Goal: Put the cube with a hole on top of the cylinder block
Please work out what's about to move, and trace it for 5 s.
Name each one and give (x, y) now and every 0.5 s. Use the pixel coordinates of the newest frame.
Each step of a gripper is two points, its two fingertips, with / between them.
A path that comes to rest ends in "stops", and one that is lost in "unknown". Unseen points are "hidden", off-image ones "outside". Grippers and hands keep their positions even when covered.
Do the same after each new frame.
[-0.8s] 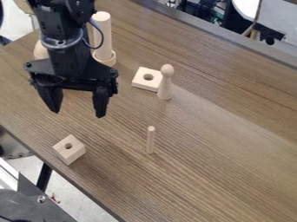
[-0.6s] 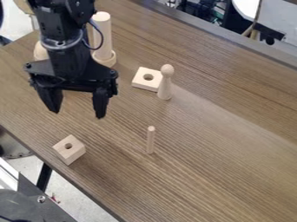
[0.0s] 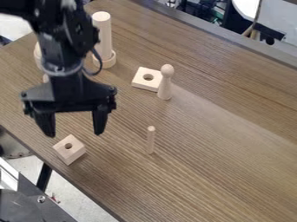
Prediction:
wooden cube with a hole: (69, 150) (69, 150) (69, 150) (69, 150) (64, 151) (70, 119) (92, 88) (114, 88) (136, 88) (149, 102) (157, 116)
black robot gripper: (51, 137)/(98, 135) (56, 146)/(100, 137) (50, 151)/(93, 141) (44, 157)/(87, 145) (46, 159)/(80, 149) (55, 124)/(86, 120) (76, 93)/(109, 91) (98, 93)/(131, 92) (120, 93)/(153, 93) (133, 106)/(166, 106) (141, 120)/(173, 120)

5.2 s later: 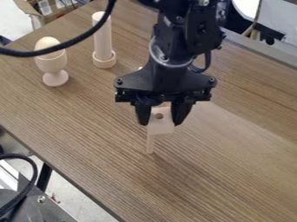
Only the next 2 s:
wooden cube with a hole: (160, 121) (158, 126) (155, 128) (153, 131) (150, 130)
black robot gripper: (144, 125)/(176, 125) (141, 130)/(174, 132) (139, 132)/(171, 134) (137, 135)/(169, 137) (134, 134)/(166, 137)

